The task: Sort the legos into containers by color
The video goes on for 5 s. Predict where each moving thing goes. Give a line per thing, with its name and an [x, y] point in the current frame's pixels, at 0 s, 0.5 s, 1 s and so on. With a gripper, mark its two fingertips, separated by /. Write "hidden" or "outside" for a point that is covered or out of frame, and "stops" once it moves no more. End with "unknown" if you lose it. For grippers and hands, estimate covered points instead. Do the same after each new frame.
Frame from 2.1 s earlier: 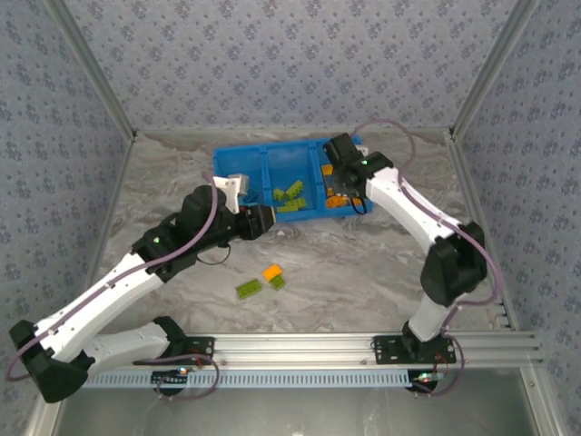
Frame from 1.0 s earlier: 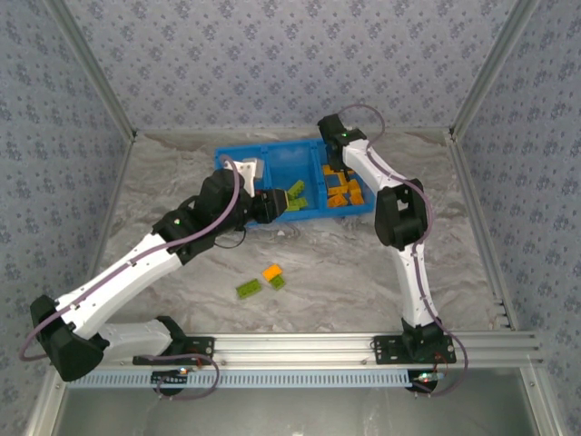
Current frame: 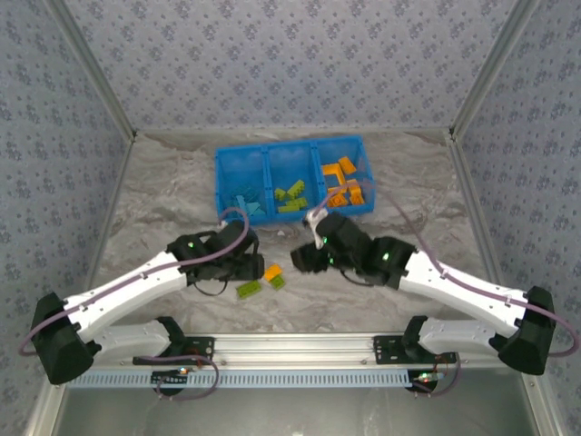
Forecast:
long green lego brick: [249, 289] hidden [250, 289] [251, 290] hidden [288, 176] stops
robot's left gripper: [234, 268]/[257, 267] [232, 282]/[259, 296] [238, 286]/[254, 295] [244, 275]/[251, 278] [281, 178]/[288, 179] [284, 170]/[290, 171] [282, 174]/[291, 174] [282, 170]/[296, 171] [282, 147]/[293, 148] [222, 205]/[232, 204] [205, 256]/[216, 255]
robot's right gripper: [295, 252]/[311, 245] [298, 277]/[316, 266] [299, 273]/[317, 264] [304, 265]/[321, 258] [309, 222]/[327, 220] [313, 218]/[331, 216] [318, 217]/[336, 216] [319, 217]/[337, 217] [312, 226]/[330, 224] [271, 264]/[289, 254] [265, 282]/[284, 268]

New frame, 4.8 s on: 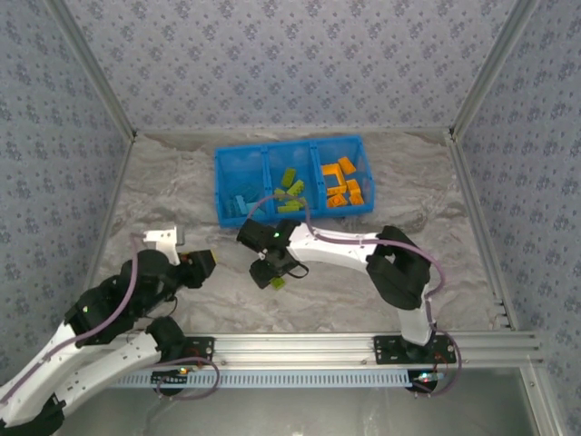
robot's left gripper: [204, 253]/[214, 252] [209, 256]/[225, 254] [204, 254]/[226, 252] [235, 223]/[261, 223] [273, 203]/[301, 207] [277, 205]/[304, 209] [284, 208]/[310, 213] [277, 228]/[302, 234] [259, 278]/[284, 288] [268, 282]/[296, 277] [269, 288]/[287, 281]
robot's right gripper: [264, 279]/[282, 266] [267, 282]/[284, 270] [269, 274]/[280, 266] [330, 201]/[345, 199] [339, 183]/[352, 184] [343, 192]/[356, 193] [340, 192]/[358, 193] [348, 171]/[362, 173] [328, 283]/[339, 277] [319, 286]/[331, 279] [323, 281]/[335, 274]

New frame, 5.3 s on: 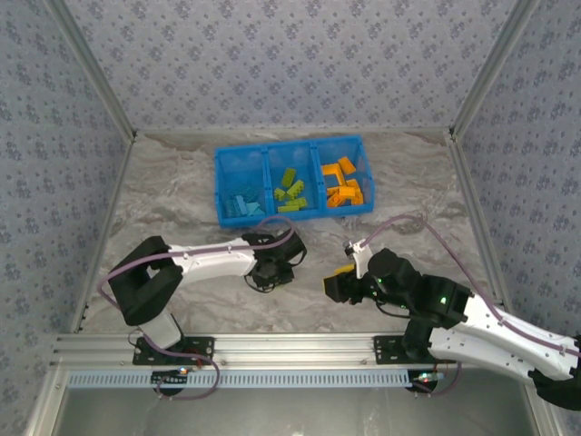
square green lego brick: [277, 282] hidden hidden [299, 196] stops
robot's left gripper: [273, 282]/[282, 279] [287, 237]/[295, 235] [293, 183]/[300, 182] [296, 195]/[303, 194] [295, 198]/[303, 196] [292, 195]/[306, 193] [285, 184]/[299, 182] [165, 228]/[195, 210] [138, 233]/[168, 215] [154, 224]/[184, 217] [159, 218]/[190, 213]
robot's right gripper: [323, 281]/[335, 273] [320, 262]/[342, 254] [332, 228]/[357, 227] [332, 225]/[356, 226] [331, 225]/[355, 226] [330, 225]/[354, 226] [330, 225]/[353, 226] [375, 205]/[408, 219] [408, 208]/[441, 222] [391, 212]/[424, 215] [390, 209]/[422, 212]

